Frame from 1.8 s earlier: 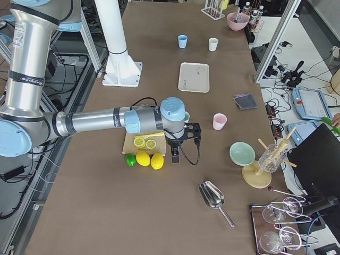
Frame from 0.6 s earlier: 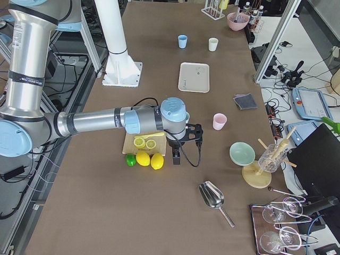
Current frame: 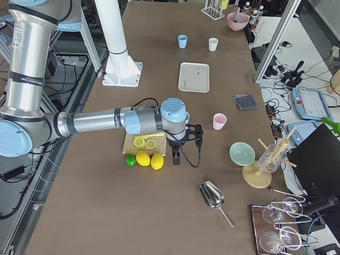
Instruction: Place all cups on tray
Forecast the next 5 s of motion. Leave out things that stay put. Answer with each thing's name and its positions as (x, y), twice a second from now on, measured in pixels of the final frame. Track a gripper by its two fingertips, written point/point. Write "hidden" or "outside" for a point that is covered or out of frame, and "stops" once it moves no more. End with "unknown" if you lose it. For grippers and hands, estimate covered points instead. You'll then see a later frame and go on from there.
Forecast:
green cup: (184, 120) (184, 120) (184, 120) hidden hidden hidden hidden hidden (184, 119) (185, 114) (185, 108)
robot's right gripper: (177, 144)/(177, 162) (178, 144)/(177, 162) (178, 144)/(177, 162) (177, 144)/(177, 161) (177, 145)/(177, 162) (180, 128)/(183, 145) (185, 118)/(190, 133) (185, 116)/(190, 129) (184, 119)/(188, 130) (183, 121)/(184, 124) (188, 107)/(189, 108)

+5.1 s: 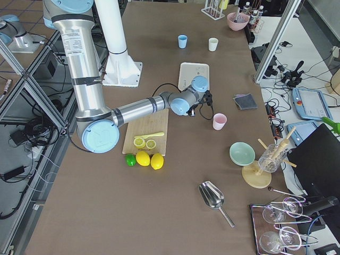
green cup: (185, 108) (185, 94) (185, 80) (185, 82) hidden hidden hidden (185, 82) stops
blue cup: (182, 41) (182, 41) (182, 41) (182, 41) (182, 41) (184, 44) (187, 49) (190, 54) (188, 58) (187, 62) (186, 66)
robot's left gripper: outside/(187, 1) outside/(188, 3) (190, 10)/(189, 14) (187, 20)/(186, 24) (186, 31)/(185, 35) (185, 35)/(185, 37) (187, 39)/(187, 39) (191, 48)/(191, 48) (188, 58)/(188, 59) (190, 57)/(189, 60) (206, 35)/(205, 41)
robot's right gripper: (189, 104)/(189, 105) (188, 86)/(188, 86) (186, 83)/(186, 83) (190, 78)/(190, 85) (193, 80)/(193, 93) (193, 82)/(193, 94) (201, 89)/(199, 101) (212, 107)/(212, 119) (218, 119)/(217, 129) (218, 121)/(217, 130) (215, 122)/(215, 124)

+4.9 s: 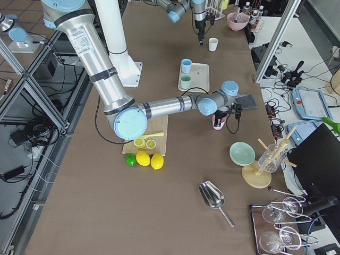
pink cup: (219, 122) (216, 105) (207, 83) (201, 79) (201, 79) (201, 80) (201, 80) hidden (201, 80) stops
cream cup: (213, 44) (213, 44) (213, 44) (213, 44) (208, 51) (202, 59) (198, 64) stops
robot's left gripper: (203, 38)/(202, 44) (215, 28)/(214, 34) (216, 31)/(215, 37) (213, 37)/(213, 41) (215, 41)/(215, 41) (207, 51)/(207, 51) (199, 60)/(199, 61) (206, 34)/(205, 39) (202, 10)/(200, 15) outside/(197, 3) outside/(192, 3)
robot's right gripper: (216, 122)/(215, 126) (214, 106)/(214, 107) (206, 86)/(206, 86) (198, 80)/(198, 81) (199, 79)/(199, 82) (205, 74)/(203, 85) (206, 81)/(205, 93) (205, 91)/(204, 104) (201, 114)/(202, 129) (191, 138)/(194, 154) (190, 141)/(193, 158)

